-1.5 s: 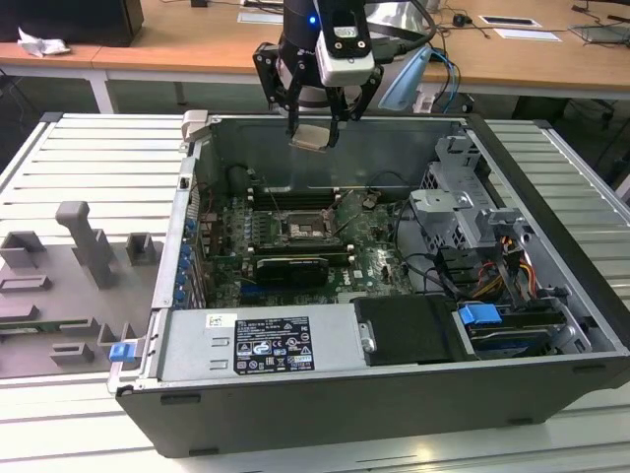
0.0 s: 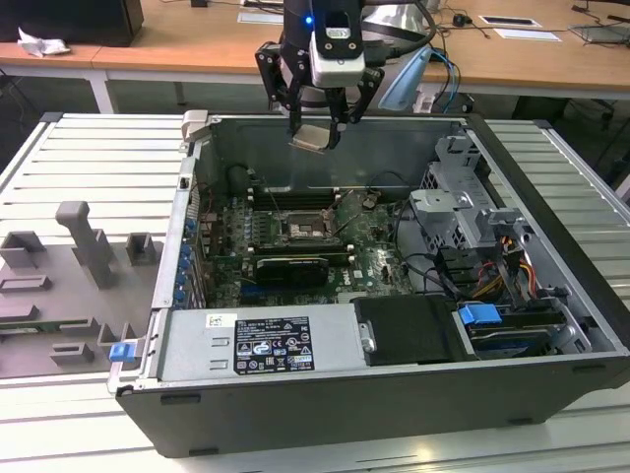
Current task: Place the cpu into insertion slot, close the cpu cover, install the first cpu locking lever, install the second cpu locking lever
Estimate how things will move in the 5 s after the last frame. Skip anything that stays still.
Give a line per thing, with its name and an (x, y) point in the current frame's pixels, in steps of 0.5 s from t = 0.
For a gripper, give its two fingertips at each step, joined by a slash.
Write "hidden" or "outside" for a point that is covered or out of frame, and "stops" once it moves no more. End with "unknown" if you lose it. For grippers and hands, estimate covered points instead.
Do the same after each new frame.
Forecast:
gripper: (330, 149)/(297, 139) (330, 150)/(298, 140) (331, 151)/(299, 140) (331, 153)/(300, 141) (331, 155)/(300, 142) (331, 156)/(301, 142) (331, 157)/(301, 143) (331, 159)/(302, 146) (331, 162)/(303, 146) stops

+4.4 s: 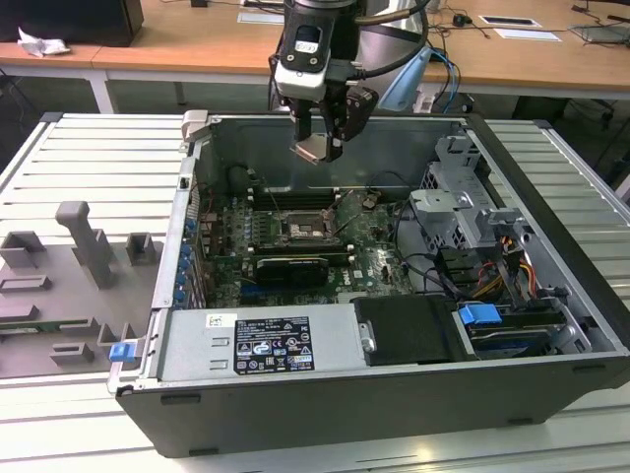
square silver CPU: (314, 148) (314, 149) (315, 150) (315, 151) (315, 152) (316, 153) (316, 154) (316, 156) (316, 157) stops
gripper: (330, 163)/(305, 147) (330, 164)/(306, 147) (330, 166)/(307, 148) (330, 167)/(308, 149) (330, 168)/(309, 150) (329, 170)/(310, 150) (329, 171)/(311, 152) (328, 172)/(312, 152) (328, 174)/(313, 153) (327, 177)/(315, 156) (326, 179)/(316, 158)

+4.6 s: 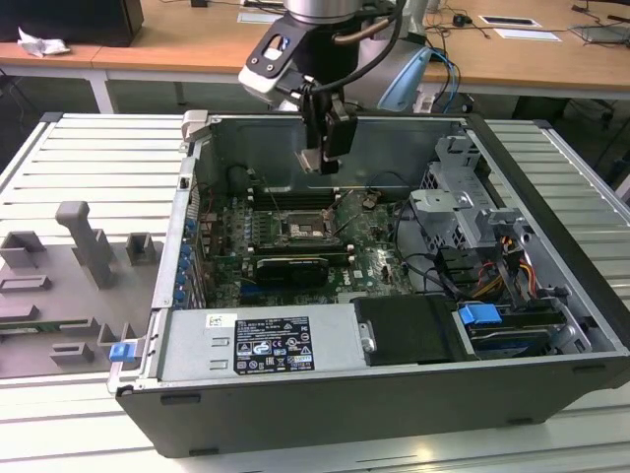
square silver CPU: (316, 160) (316, 162) (316, 166) (316, 171) (316, 176) (315, 181) (314, 187) (313, 192) (312, 197) (311, 202) (309, 207)
gripper: (327, 177)/(315, 156) (326, 180)/(316, 158) (325, 184)/(316, 162) (325, 188)/(317, 166) (325, 195)/(317, 173) (323, 201)/(317, 179) (320, 207)/(314, 185) (319, 213)/(313, 191) (317, 217)/(313, 195) (315, 218)/(311, 197) (314, 222)/(310, 201)

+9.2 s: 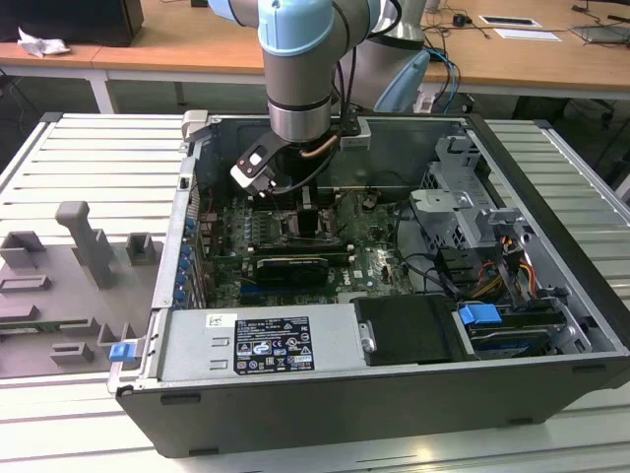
gripper: (307, 242)/(304, 218) (307, 241)/(305, 221) (307, 240)/(305, 220) (307, 240)/(306, 221) (307, 241)/(306, 221) (307, 241)/(306, 218) (307, 239)/(306, 217) (306, 229)/(306, 224) (306, 225)/(306, 224) stops

